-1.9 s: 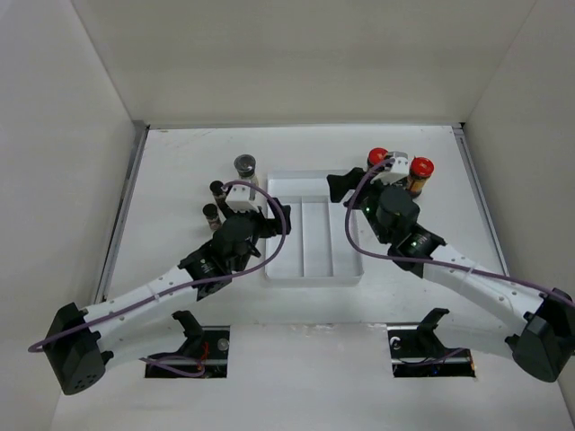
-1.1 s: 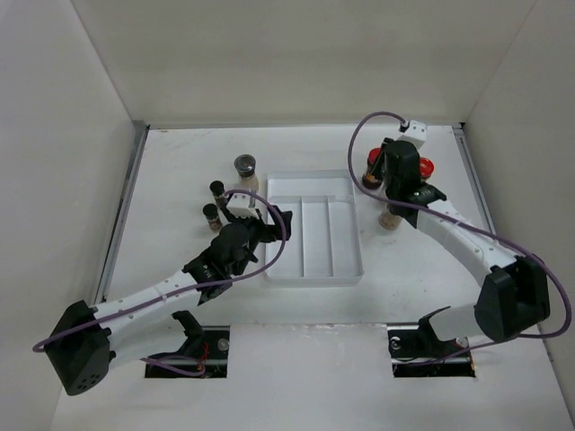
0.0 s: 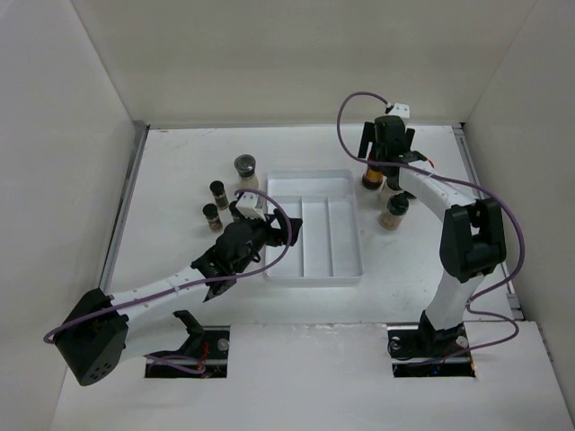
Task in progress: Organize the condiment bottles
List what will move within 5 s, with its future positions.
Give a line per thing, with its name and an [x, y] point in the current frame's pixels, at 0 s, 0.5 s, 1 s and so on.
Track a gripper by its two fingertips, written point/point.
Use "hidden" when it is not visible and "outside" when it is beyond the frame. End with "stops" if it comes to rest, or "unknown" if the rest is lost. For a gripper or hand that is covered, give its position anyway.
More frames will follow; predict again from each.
red-lidded sauce jar: [375, 169] [375, 169] [374, 165] [336, 168] [318, 171] stops
red-lidded sauce jar: [418, 177] [418, 177] [418, 177] [418, 177] [418, 177] [418, 177] [418, 177] [418, 177] [418, 177] [415, 174] [400, 155]
robot's left gripper: [274, 215]/[300, 219] [267, 214]/[294, 216] [265, 213]/[291, 215] stops
robot's right gripper: [368, 148]/[395, 152] [368, 154]/[390, 157] [368, 150]/[390, 153] [333, 143]/[356, 143] [309, 156]/[331, 154] [307, 162]/[328, 159] [308, 147]/[335, 146] [421, 142]/[442, 153] [410, 159]/[435, 169] [414, 162]/[434, 172] [419, 136]/[442, 146]

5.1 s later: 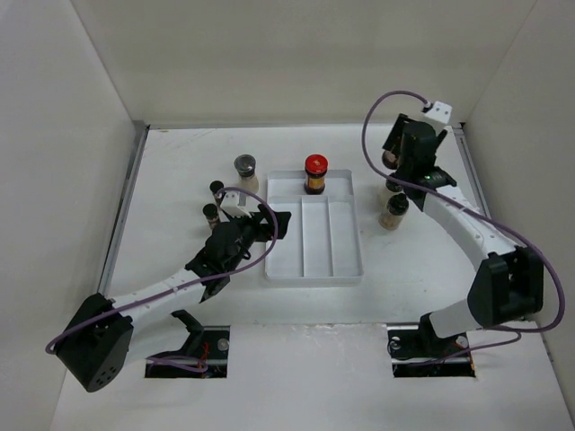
red-lidded sauce jar: [396, 150] [345, 170] [341, 173] stops
black-capped bottle of beige seasoning: [394, 212] [394, 212] [394, 212] [394, 212] [394, 212] [393, 211] [383, 207] [347, 200] [340, 205] stops
robot's right gripper: [396, 133]/[419, 141] [341, 155]/[363, 158] [336, 159]/[358, 162] [333, 149]/[358, 154] [385, 182]/[404, 190] [385, 196]/[409, 205] [386, 194]/[406, 201] [341, 191]/[361, 194] [332, 192]/[357, 194] [378, 166]/[404, 175] [386, 173]/[410, 182]

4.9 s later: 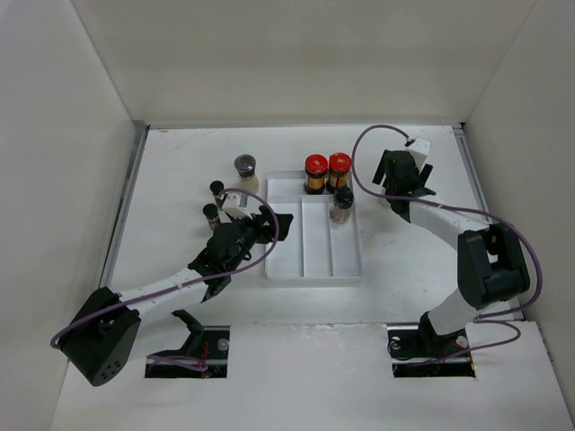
black-capped bottle of white seasoning: [393, 189] [388, 190] [374, 202] [357, 222] [344, 239] stops
grey-topped glass grinder: [247, 173] [247, 173] [247, 173] [247, 173] [247, 173] hidden hidden hidden hidden hidden [287, 175]
robot's left gripper: [266, 215]/[291, 215] [266, 215]/[291, 215] [266, 214]/[290, 214] [264, 213]/[289, 213] [255, 213]/[282, 212] [231, 169]/[260, 162] [226, 170]/[256, 167] [234, 167]/[259, 166] [234, 161]/[255, 160] [257, 144]/[280, 144] [273, 164]/[294, 166]
robot's right gripper: [386, 173]/[411, 182] [387, 176]/[405, 182] [372, 188]/[393, 192] [341, 225]/[361, 224] [331, 223]/[357, 221] [355, 194]/[360, 195] [339, 207]/[361, 210] stops

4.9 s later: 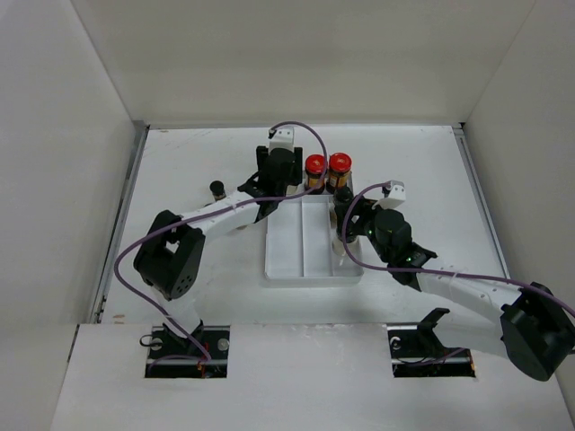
small black-capped spice jar: [238, 215] [238, 215] hidden hidden hidden hidden hidden hidden hidden hidden [284, 205]
robot's left gripper: [272, 164]/[294, 165] [277, 170]/[297, 171] [263, 167]/[293, 166] [222, 201]/[245, 196] [224, 213]/[246, 209] [227, 207]/[245, 204] [233, 199]/[247, 197] [268, 190]/[282, 189] [277, 196]/[290, 197] [266, 191]/[292, 191] [197, 206]/[223, 195]

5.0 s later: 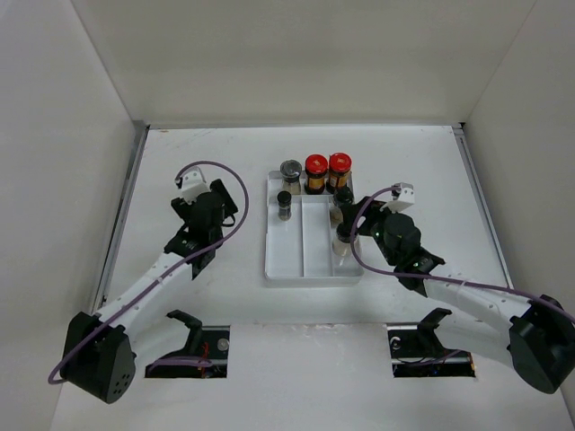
robot's left gripper: [197, 206]/[223, 195] [199, 214]/[220, 205] [201, 210]/[213, 204] [219, 204]/[233, 200] [278, 197]/[293, 198] [313, 190]/[326, 192] [311, 187]/[324, 189] [304, 187]/[325, 190] [246, 167]/[271, 162] [204, 192]/[226, 182] [212, 189]/[224, 183]
robot's right gripper: [343, 205]/[362, 208] [343, 204]/[362, 207] [342, 205]/[361, 208] [342, 205]/[361, 208] [343, 205]/[362, 208] [351, 202]/[370, 206] [351, 202]/[370, 207] [351, 201]/[371, 206] [354, 201]/[368, 205] [349, 204]/[367, 208] [347, 206]/[365, 210]

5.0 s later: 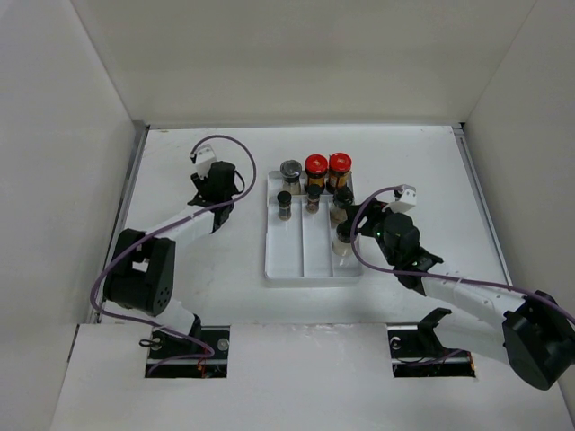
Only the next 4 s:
robot's left gripper: [212, 189]/[224, 183] [247, 199]/[261, 198] [302, 208]/[316, 211] [310, 213]/[323, 216] [302, 209]/[332, 216] [245, 185]/[278, 180] [199, 238]/[225, 220] [210, 246]/[236, 229] [211, 240]/[236, 223]
robot's right gripper: [347, 206]/[365, 210] [347, 206]/[365, 210] [353, 201]/[370, 206] [354, 201]/[373, 206] [356, 202]/[375, 208] [371, 202]/[381, 206] [373, 202]/[388, 210] [377, 203]/[397, 212] [379, 203]/[398, 212]

